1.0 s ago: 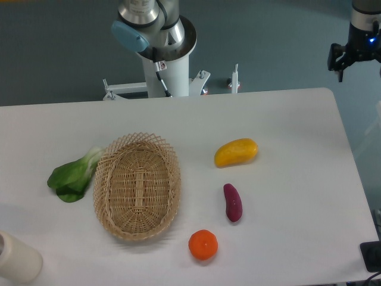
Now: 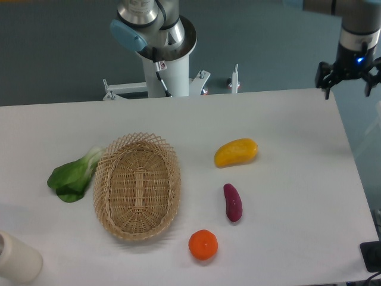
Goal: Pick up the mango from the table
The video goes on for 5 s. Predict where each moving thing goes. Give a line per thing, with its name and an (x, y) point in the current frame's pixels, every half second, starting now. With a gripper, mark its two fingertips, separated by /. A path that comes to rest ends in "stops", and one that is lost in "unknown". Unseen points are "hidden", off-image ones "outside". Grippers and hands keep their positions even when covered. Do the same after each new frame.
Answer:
yellow mango: (236, 153) (236, 153) (236, 153) (236, 153) (236, 153) (236, 153) (236, 153) (240, 153) (270, 146) (296, 134) (322, 120)
gripper: (366, 93)/(328, 96) (330, 98)/(296, 92) (284, 116)/(256, 104) (264, 149)/(239, 132) (259, 155)/(237, 136) (258, 158)/(237, 137) (254, 159)/(234, 138) (247, 153)/(240, 147) (272, 147)/(266, 143) (340, 113)/(332, 110) (355, 103)/(347, 100)

